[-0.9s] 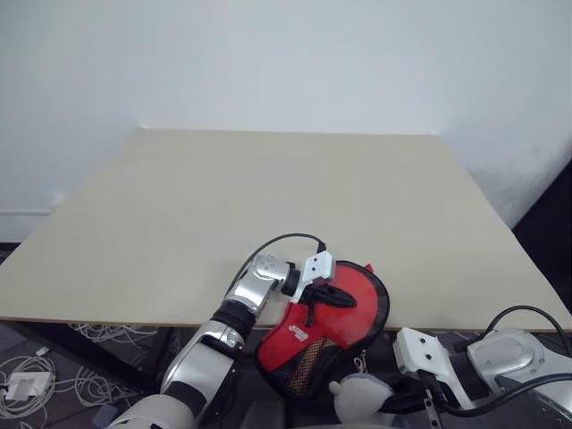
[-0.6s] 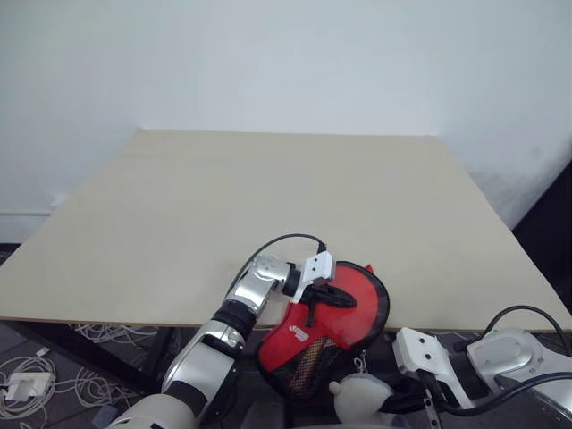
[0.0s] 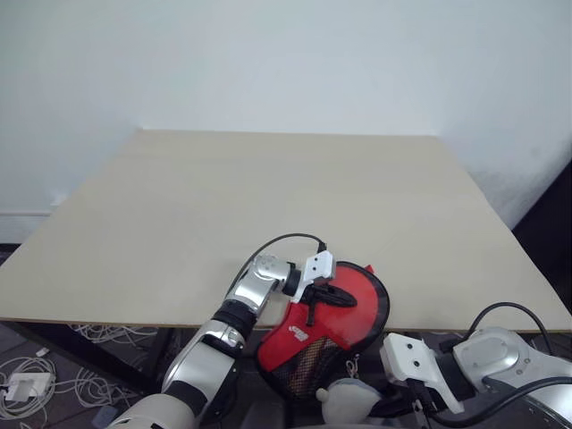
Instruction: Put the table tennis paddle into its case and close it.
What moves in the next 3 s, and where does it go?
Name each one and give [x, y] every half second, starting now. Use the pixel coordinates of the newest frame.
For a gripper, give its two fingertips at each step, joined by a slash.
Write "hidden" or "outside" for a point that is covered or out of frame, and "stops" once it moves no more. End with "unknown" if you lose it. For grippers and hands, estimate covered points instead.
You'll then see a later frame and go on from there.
red and black paddle case: [324, 326] [324, 326] [324, 326] [320, 325] [320, 324] [320, 324] [308, 285]
grey plush keychain: [349, 401] [323, 399] [322, 405] hidden hidden [329, 406] [323, 371]
left gripper: [356, 301]/[355, 306] [356, 300]/[356, 305] [359, 297]/[358, 302] [354, 282]/[353, 288] [322, 256]/[331, 270] [282, 228]/[302, 250] [266, 232]/[286, 252]
right gripper: [365, 401]/[365, 415] [341, 397]/[339, 410] [340, 405]/[340, 417] [354, 314]/[350, 352] [350, 286]/[351, 313] [346, 278]/[351, 288] [343, 255]/[347, 261]

